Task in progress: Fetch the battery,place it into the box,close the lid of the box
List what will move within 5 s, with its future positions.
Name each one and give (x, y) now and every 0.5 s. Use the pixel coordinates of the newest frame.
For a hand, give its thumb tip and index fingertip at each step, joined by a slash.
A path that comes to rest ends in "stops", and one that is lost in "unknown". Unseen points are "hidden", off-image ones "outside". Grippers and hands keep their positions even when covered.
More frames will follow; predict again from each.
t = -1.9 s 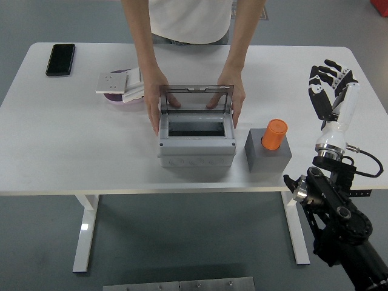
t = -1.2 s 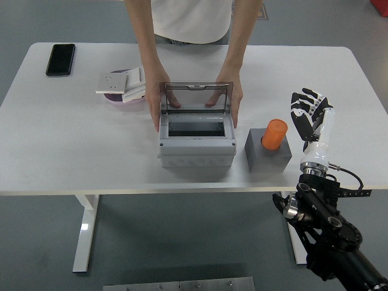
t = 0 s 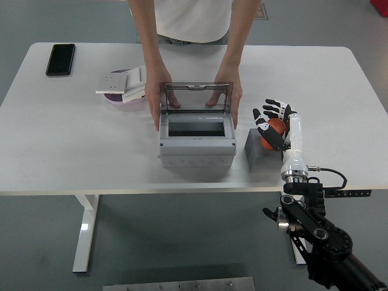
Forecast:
black and white robot hand: (255, 110)/(266, 101) (258, 115)/(272, 101) (258, 119)/(273, 106) (256, 122)/(272, 108) (259, 124)/(273, 109) (264, 123)/(271, 112) (266, 120)/(269, 110) (267, 116)/(269, 107) (264, 117)/(266, 108) (262, 120)/(264, 111) (263, 121)/(263, 114)

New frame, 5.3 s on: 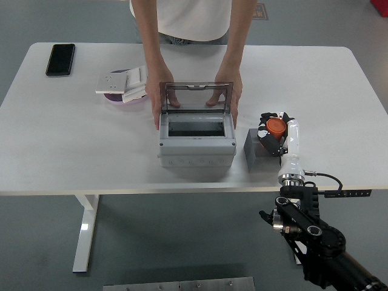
orange cylindrical battery: (273, 134) (272, 135) (271, 132) (268, 122) (263, 110) (255, 102) (237, 104) (228, 111) (217, 113) (205, 113) (196, 113)
black and white robot hand: (263, 121)/(262, 115) (262, 119)/(261, 114) (260, 115)/(259, 109) (255, 105)/(254, 99) (248, 95)/(245, 90) (237, 93)/(233, 88) (218, 99)/(213, 96) (211, 110)/(206, 107) (200, 114)/(195, 110) (188, 114)/(183, 110) (178, 116)/(174, 111)

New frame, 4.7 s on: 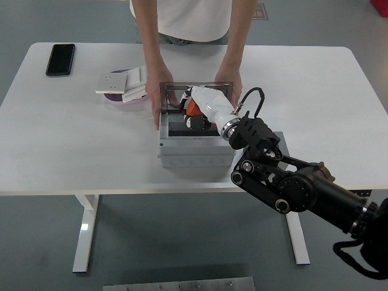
orange cylindrical battery: (202, 112) (192, 114) (193, 113) (196, 112) (197, 112) (197, 113) (195, 117) (195, 126) (196, 133) stops
black and white robot hand: (184, 113)/(180, 110) (174, 117)/(170, 112) (176, 115)/(171, 110) (179, 113)/(175, 109) (179, 113)/(175, 108) (179, 113)/(173, 105) (177, 116)/(170, 102) (173, 119)/(169, 102) (168, 114)/(169, 95) (173, 92)/(178, 74) (179, 66)/(190, 56)

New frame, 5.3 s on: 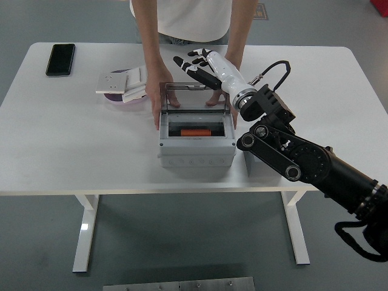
transparent hinged box lid: (196, 98) (196, 99) (196, 100) (196, 101) (196, 104) (196, 108) (196, 115) (196, 124) stops
black and white robot hand: (175, 58)/(189, 54) (166, 76)/(183, 65) (160, 91)/(177, 77) (160, 94)/(178, 80) (160, 96)/(178, 86) (161, 100)/(178, 91) (160, 108)/(178, 100) (160, 114)/(178, 107) (174, 102)/(192, 97) (215, 65)/(229, 64) (272, 35)/(269, 41)

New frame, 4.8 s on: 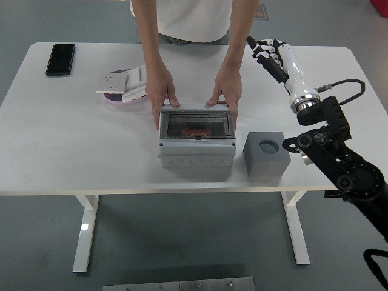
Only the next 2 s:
black and white robot hand: (249, 38)/(257, 42) (306, 30)/(287, 40) (295, 41)/(281, 49) (277, 56)/(283, 44) (275, 59)/(281, 48)

